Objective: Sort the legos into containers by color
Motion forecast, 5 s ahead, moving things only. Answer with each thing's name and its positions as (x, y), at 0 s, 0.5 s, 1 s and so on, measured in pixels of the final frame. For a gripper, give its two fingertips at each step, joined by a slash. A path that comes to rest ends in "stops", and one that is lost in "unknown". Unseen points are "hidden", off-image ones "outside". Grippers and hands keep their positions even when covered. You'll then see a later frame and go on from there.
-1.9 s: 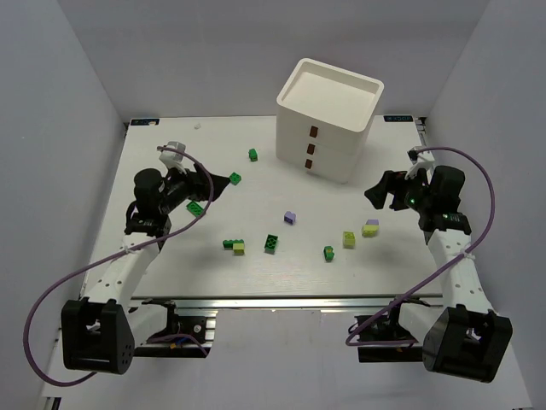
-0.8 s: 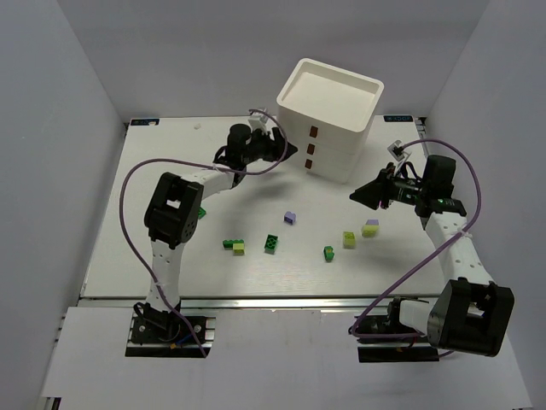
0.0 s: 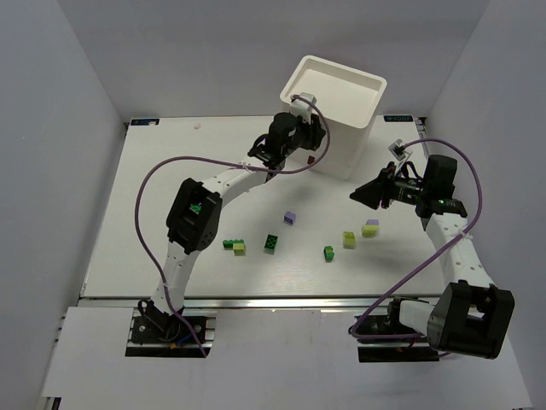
white drawer with brown handle: (325, 114) (326, 113) (320, 124) (317, 129) (315, 132) stops
small green brick: (328, 253) (328, 253) (328, 253) (328, 253) (328, 253) (328, 253) (325, 238) (314, 196) hidden (328, 145) (328, 147)
robot's left gripper: (314, 128)/(324, 132) (316, 130)/(316, 130) (303, 144)/(303, 144) (286, 150)/(307, 157) (262, 175)/(262, 175) (237, 189)/(258, 203) (234, 190)/(256, 204) (251, 199)/(265, 212) (259, 204)/(275, 221) (262, 210)/(278, 226) (271, 225)/(283, 233)
robot's right gripper: (350, 194)/(355, 190) (350, 194)/(355, 190) (350, 194)/(355, 189) (345, 204)/(355, 192) (328, 244)/(328, 219) (328, 263)/(323, 239) (327, 258)/(325, 251) (310, 193)/(311, 182) (322, 131)/(330, 124) (325, 130)/(345, 116) (322, 181)/(331, 168)

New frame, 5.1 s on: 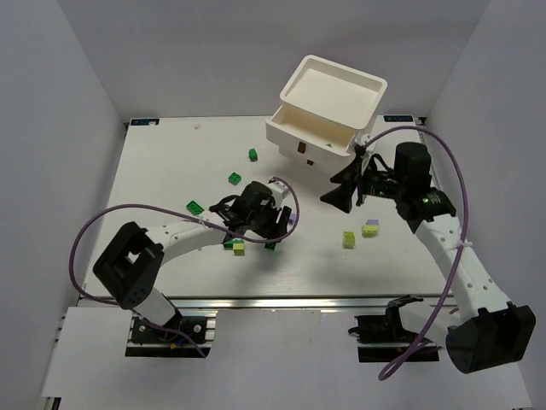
dark green rectangular brick: (271, 243) (271, 243) hidden hidden hidden (316, 131) stops
wide green brick: (195, 209) (195, 209) (195, 209) hidden hidden hidden (195, 209) (195, 209) (196, 209) (205, 199) (252, 139)
robot's left gripper: (270, 226)/(286, 235) (267, 233)/(284, 241) (280, 216)/(289, 219) (312, 94)/(324, 95) (311, 110)/(321, 110) (311, 102)/(319, 103) (223, 160)/(238, 157) (190, 213)/(208, 201) (190, 218)/(203, 209) (198, 214)/(205, 210) (256, 145)/(263, 144)
robot's right gripper: (320, 196)/(329, 179) (327, 203)/(338, 188) (342, 189)/(342, 189) (351, 184)/(351, 184) (351, 185)/(351, 185) (343, 193)/(350, 186) (334, 204)/(340, 195) (333, 204)/(343, 192) (333, 204)/(343, 192) (334, 202)/(342, 193) (337, 199)/(337, 199)

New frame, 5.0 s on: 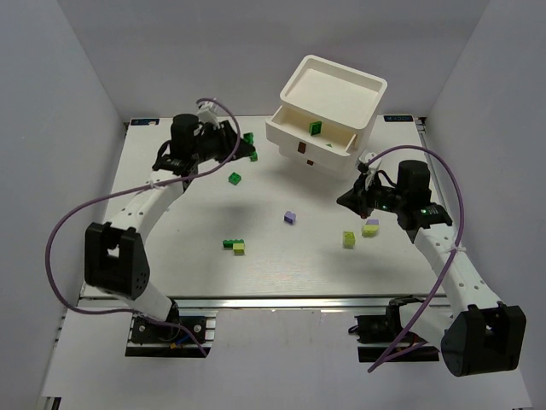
wide green brick: (248, 143) (292, 106) (303, 135) stops
robot's left gripper: (249, 150)/(255, 149) (291, 111)/(297, 109) (291, 106)/(303, 102) (241, 154)/(256, 155) (171, 189)/(199, 189) (164, 187)/(193, 187) (164, 187)/(194, 187) (165, 187)/(195, 187) (169, 187)/(198, 190) (180, 187)/(208, 192) (203, 204)/(228, 206)
robot's right gripper: (337, 199)/(337, 199) (337, 201)/(337, 201) (331, 210)/(338, 197) (303, 218)/(305, 210) (230, 199)/(242, 180) (228, 191)/(245, 177) (229, 183)/(245, 171) (229, 180)/(235, 176) (231, 176)/(236, 171) (277, 129)/(285, 122) (301, 130)/(309, 125)

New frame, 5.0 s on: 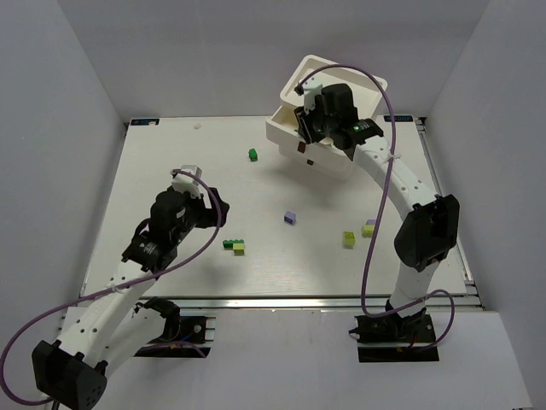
long thin green brick: (233, 243) (233, 243) (233, 243) (233, 243) (233, 243) (244, 227) (255, 210) (263, 196) (268, 188) (272, 182) (273, 179)
square lime brick: (239, 249) (239, 249) (239, 249) (239, 249) (239, 249) (247, 233) (255, 216) (262, 203) (269, 194) (273, 187) (273, 184)
robot's left gripper: (203, 203)/(228, 205) (212, 218)/(234, 215) (215, 238)/(230, 233) (220, 245)/(237, 230) (227, 252)/(240, 239) (234, 242)/(238, 238) (251, 223)/(253, 221) (260, 193)/(261, 191) (266, 184)/(267, 181) (269, 182)/(269, 178) (269, 176)/(269, 173)
robot's right gripper: (301, 131)/(309, 126) (306, 131)/(324, 120) (311, 214)/(311, 193) (314, 250)/(310, 227) (315, 251)/(311, 228) (315, 250)/(311, 228) (309, 249)/(307, 229) (285, 220)/(295, 210) (270, 205)/(286, 195) (267, 195)/(283, 187) (267, 191)/(281, 186)

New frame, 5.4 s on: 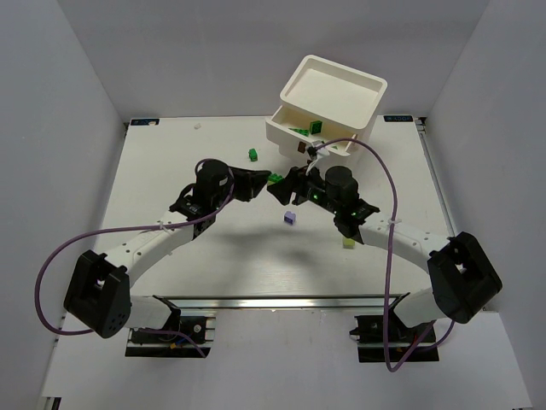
long thin green brick: (272, 178) (273, 176) (274, 174) (275, 175) (270, 161) (265, 147) (288, 128) (308, 131) (316, 139) stops
square lime brick: (273, 182) (274, 180) (276, 179) (276, 180) (286, 196) (296, 212) hidden hidden hidden (314, 232) (314, 232)
robot's left gripper: (269, 176)/(269, 173) (269, 174)/(269, 171) (270, 173)/(270, 170) (271, 173)/(271, 170) (268, 169)/(268, 165) (259, 147)/(261, 144) (287, 123)/(289, 121) (298, 122)/(303, 117) (298, 111)/(303, 107) (241, 140)/(251, 134) (246, 159)/(264, 152)
robot's right gripper: (268, 187)/(280, 182) (270, 183)/(277, 180) (271, 183)/(278, 180) (272, 185)/(279, 181) (274, 198)/(280, 193) (293, 215)/(298, 207) (313, 240)/(317, 232) (313, 248)/(321, 228) (310, 242)/(319, 221) (311, 213)/(311, 213) (313, 219)/(324, 198)

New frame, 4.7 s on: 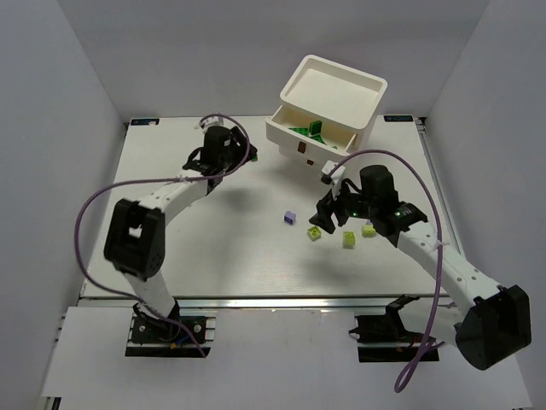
small green brick: (253, 155) hidden hidden hidden (241, 172) (249, 150) (274, 125) (291, 127) hidden hidden hidden
robot's left gripper: (240, 159)/(256, 150) (247, 153)/(265, 146) (245, 155)/(260, 150) (247, 152)/(253, 150) (235, 168)/(241, 166) (245, 145)/(251, 143) (274, 114)/(278, 111) (284, 112)/(291, 105) (276, 112)/(276, 112) (224, 167)/(243, 174) (215, 170)/(237, 177)
robot's right gripper: (308, 220)/(319, 202) (314, 220)/(326, 199) (316, 219)/(327, 198) (317, 218)/(328, 197) (318, 220)/(329, 199) (324, 210)/(324, 210) (326, 208)/(326, 208) (326, 208)/(327, 208) (324, 211)/(324, 211) (315, 175)/(315, 175) (309, 158)/(309, 158)

